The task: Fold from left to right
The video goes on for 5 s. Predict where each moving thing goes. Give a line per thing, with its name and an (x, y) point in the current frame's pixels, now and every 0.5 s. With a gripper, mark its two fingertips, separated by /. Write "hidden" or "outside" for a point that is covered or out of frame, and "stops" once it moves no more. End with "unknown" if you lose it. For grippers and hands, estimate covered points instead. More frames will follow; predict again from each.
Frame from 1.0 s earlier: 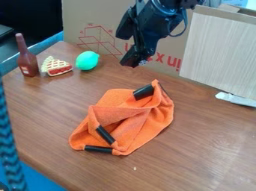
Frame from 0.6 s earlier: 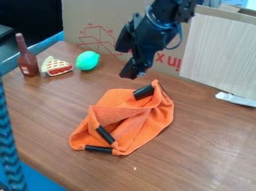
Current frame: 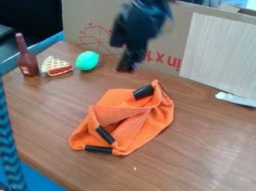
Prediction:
orange cloth with black tape: (124, 119) (124, 119) (124, 119) (124, 119) (125, 119) (130, 120) (159, 121) (190, 121) (176, 125) (135, 129) (113, 125)
black robot gripper: (116, 45)/(124, 71) (80, 52)/(90, 73) (91, 68)/(100, 88) (101, 84)/(110, 103) (107, 98)/(117, 114) (113, 106)/(125, 118) (140, 106)/(154, 117) (176, 105)/(190, 118) (160, 111)/(173, 123) (120, 114)/(130, 128) (99, 112)/(106, 126)

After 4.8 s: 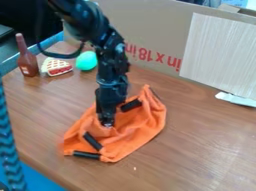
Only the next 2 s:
orange cloth with black tape: (115, 126) (110, 124) (128, 115) (154, 114) (170, 118)
black robot gripper: (100, 113)/(107, 127) (97, 110)/(104, 125) (113, 103)/(124, 115) (138, 103)/(151, 114) (142, 91)/(156, 105)

